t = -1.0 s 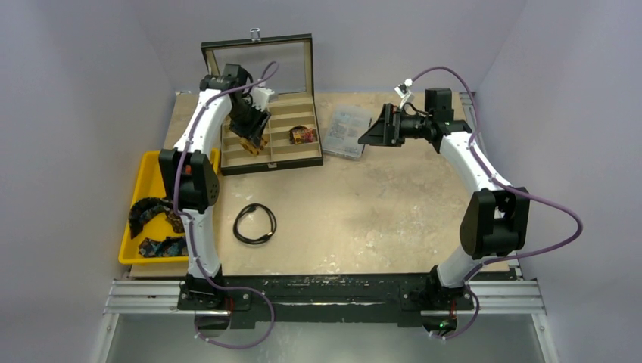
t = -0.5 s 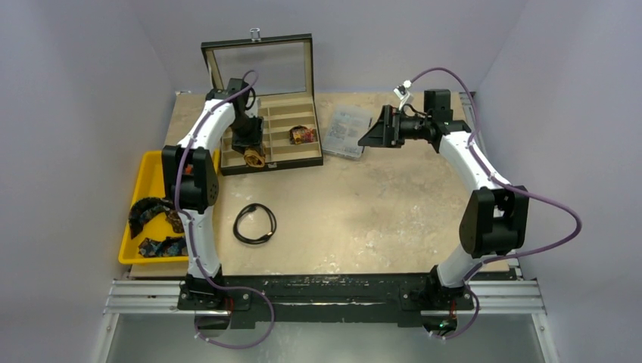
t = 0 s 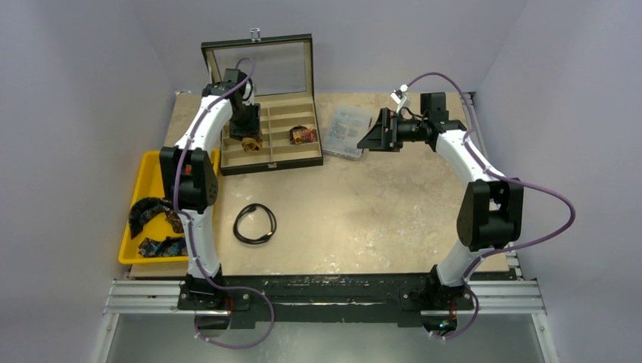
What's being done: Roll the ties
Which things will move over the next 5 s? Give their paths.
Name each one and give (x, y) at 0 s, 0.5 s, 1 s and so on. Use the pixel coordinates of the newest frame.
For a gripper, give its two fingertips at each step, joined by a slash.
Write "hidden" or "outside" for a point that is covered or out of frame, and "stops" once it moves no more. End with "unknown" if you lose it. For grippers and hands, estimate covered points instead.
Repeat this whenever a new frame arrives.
yellow patterned rolled tie: (251, 142) (252, 151) stops
robot's left gripper: (247, 141)/(258, 140) (247, 154)/(258, 153) (247, 156)/(257, 154) (246, 156)/(256, 155) (246, 160)/(256, 159) (245, 162)/(256, 160) (239, 163)/(258, 161) (235, 156)/(256, 154) (243, 157)/(255, 156) (240, 159)/(260, 156) (230, 140)/(257, 138)

